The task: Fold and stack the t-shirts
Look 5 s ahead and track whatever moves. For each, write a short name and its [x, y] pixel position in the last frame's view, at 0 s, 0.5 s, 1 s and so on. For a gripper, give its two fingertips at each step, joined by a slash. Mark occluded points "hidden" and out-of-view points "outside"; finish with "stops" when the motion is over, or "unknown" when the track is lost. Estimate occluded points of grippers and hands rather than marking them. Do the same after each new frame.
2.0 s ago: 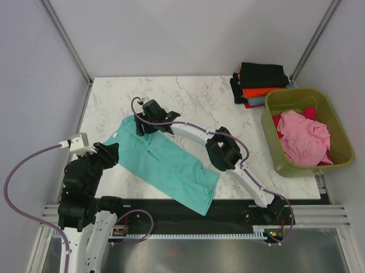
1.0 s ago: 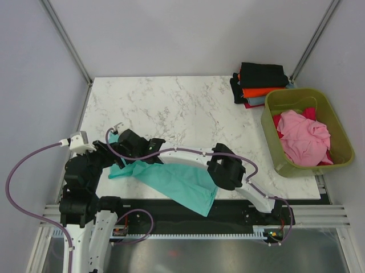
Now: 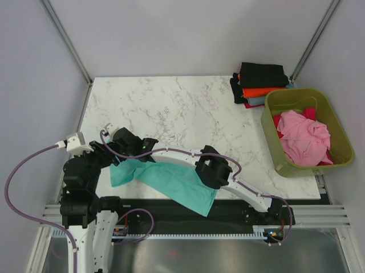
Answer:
teal t-shirt: [167, 176] [168, 177] [167, 172] [166, 166] [166, 166] [167, 167] [168, 171] [166, 163] [174, 138] [177, 128] [177, 128]
robot's right gripper: [110, 160]/[118, 151] [117, 157]/[119, 156] [121, 144]/[121, 144] [125, 125]/[125, 125] [125, 129]/[129, 124] [123, 138]/[131, 127] [118, 151]/[126, 141] [127, 136]/[136, 129] [171, 95]/[182, 95] [173, 89]/[183, 90] [178, 77]/[192, 77]

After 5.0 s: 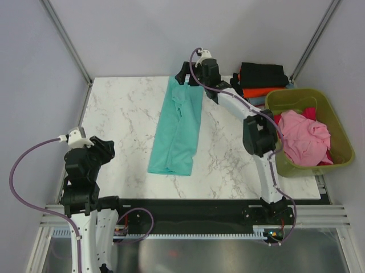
teal t-shirt: [177, 128] [178, 127] [178, 127] [178, 127] [181, 130] [184, 134] [184, 120] [184, 116] stops
robot's left gripper: [105, 144]/[112, 141] [137, 149]/[143, 147] [141, 162]/[147, 159] [145, 166]/[151, 163] [156, 169]/[156, 169] [165, 168]/[165, 168] [165, 146]/[165, 146] [160, 121]/[160, 121] [166, 114]/[166, 114] [158, 98]/[162, 96] [168, 111]/[172, 109]
robot's right gripper: [176, 78]/[190, 77] [187, 159]/[200, 159] [183, 173]/[193, 173] [185, 174]/[187, 174] [195, 174]/[195, 174] [204, 175]/[204, 175] [205, 144]/[205, 144] [203, 118]/[203, 118] [201, 115]/[201, 115] [197, 93]/[209, 96] [195, 102]/[199, 103]

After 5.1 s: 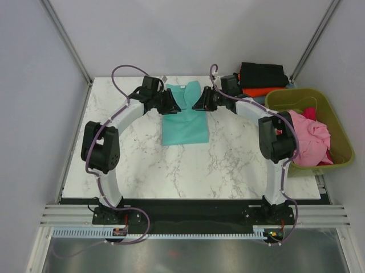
teal t-shirt: [184, 115] [184, 114] [184, 113] [184, 113] [184, 113] [185, 115] [185, 115] [185, 115] [185, 115] [185, 115] [185, 123]
robot's left gripper: [177, 112]/[180, 110] [184, 113]/[187, 112] [183, 98]/[187, 96] [163, 120]/[168, 119] [163, 137]/[167, 136] [163, 142]/[168, 141] [158, 128]/[164, 127] [153, 145]/[161, 143] [156, 145]/[165, 142] [164, 143]/[166, 142] [167, 144]/[167, 144]
robot's right gripper: [193, 108]/[196, 109] [193, 116]/[195, 117] [191, 107]/[195, 110] [199, 116]/[203, 117] [191, 132]/[194, 133] [194, 141]/[197, 142] [196, 124]/[204, 125] [207, 145]/[217, 147] [202, 142]/[209, 143] [203, 142]/[205, 142] [208, 149]/[208, 149]

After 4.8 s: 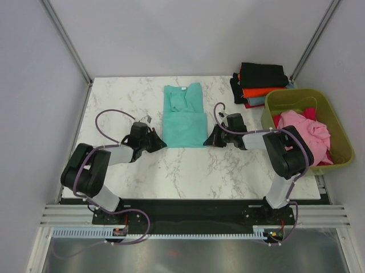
teal t-shirt: [184, 117] [185, 134] [184, 133] [183, 127] [184, 121] [184, 121] [184, 122] [184, 122] [184, 122] [182, 123] [178, 126]
robot's left gripper: [166, 144]/[166, 144] [165, 149]/[165, 149] [163, 142]/[163, 142] [165, 112]/[165, 112] [162, 101]/[170, 96] [162, 105]/[171, 101] [154, 115]/[164, 114] [146, 121]/[158, 121] [146, 123]/[157, 122] stops
robot's right gripper: [205, 144]/[205, 144] [209, 148]/[209, 148] [208, 140]/[208, 140] [204, 117]/[204, 117] [200, 99]/[212, 103] [183, 106]/[189, 107] [180, 127]/[184, 129] [185, 100]/[193, 102] [202, 112]/[213, 115] [196, 112]/[205, 114] [195, 119]/[195, 119]

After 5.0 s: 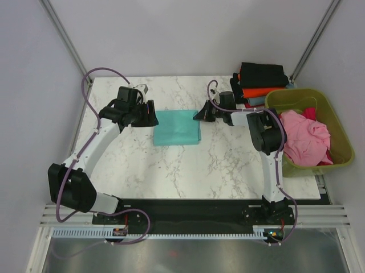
teal t-shirt: [177, 127] [198, 108] [231, 77] [247, 65] [254, 64] [259, 69] [266, 70] [268, 71] stops
robot's left gripper: [147, 123]/[158, 123] [137, 146]/[148, 146] [131, 149]/[142, 149] stops
robot's right gripper: [195, 119]/[195, 119] [209, 91]/[209, 91] [241, 60]/[241, 60] [259, 42]/[259, 42] [264, 49]/[264, 49] [277, 54]/[277, 54] [285, 62]/[286, 62] [287, 71]/[293, 75] [286, 71]/[296, 79] [300, 37]/[312, 48] [239, 105]/[254, 108]

